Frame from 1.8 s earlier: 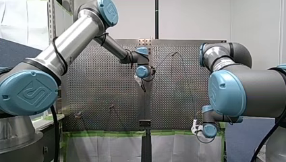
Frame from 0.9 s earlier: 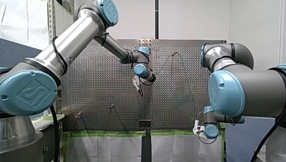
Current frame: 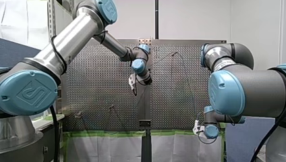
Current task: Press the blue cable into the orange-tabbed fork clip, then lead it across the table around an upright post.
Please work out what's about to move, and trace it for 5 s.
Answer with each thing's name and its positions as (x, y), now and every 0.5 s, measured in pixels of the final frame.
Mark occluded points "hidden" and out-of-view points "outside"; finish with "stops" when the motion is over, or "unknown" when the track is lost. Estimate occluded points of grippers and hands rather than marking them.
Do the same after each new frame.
blue cable: (148, 84) (149, 84) (149, 85) (150, 85) (154, 87) (157, 88) (159, 89) stops
robot's left gripper: (149, 82) (146, 84) (147, 79) (153, 75) (156, 57) (164, 48) (171, 52) (172, 40) (170, 35) (164, 40) (159, 43)

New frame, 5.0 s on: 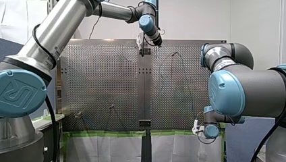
robot's left gripper: (159, 43) (160, 42) (164, 40) (165, 40) (168, 39) (170, 40) (171, 52) (170, 52) (166, 53) (163, 53) (163, 53)

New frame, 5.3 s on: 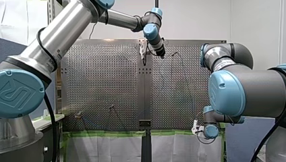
robot's left gripper: (162, 54) (153, 51) (148, 45) (153, 38) (169, 57) (172, 62) (172, 53) (172, 46) (177, 52) (175, 53) (174, 50)

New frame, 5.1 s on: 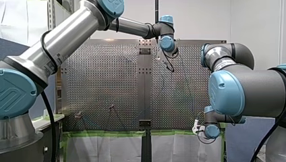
robot's left gripper: (174, 50) (170, 60) (166, 61) (162, 67) (160, 70) (160, 82) (157, 91) (150, 97) (143, 103) (136, 111) (132, 121)
robot's right gripper: (207, 134) (206, 134) (206, 134) (206, 134) (206, 134) (205, 134) (205, 134) (204, 134) (203, 134) stops

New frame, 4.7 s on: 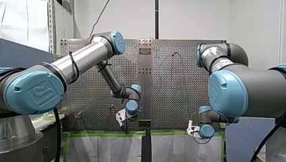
blue cable: (159, 90) (159, 90) (159, 90) (159, 90) (159, 90) (159, 90) (158, 90) (154, 88) (149, 86) (145, 83) (143, 82)
robot's left gripper: (133, 114) (130, 124) (129, 124) (127, 125) (125, 125) (129, 127) (118, 129) (114, 120) (108, 114) (106, 116) (101, 116)

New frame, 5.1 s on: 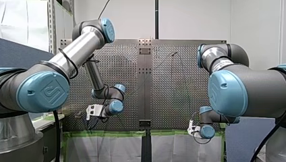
robot's left gripper: (100, 115) (98, 114) (99, 115) (91, 115) (93, 116) (93, 112) (95, 109) (93, 108) (94, 108) (91, 108) (87, 107)
robot's right gripper: (202, 134) (202, 134) (202, 134) (202, 134) (203, 134) (204, 134) (204, 133) (208, 133) (214, 133) (217, 131) (218, 131)

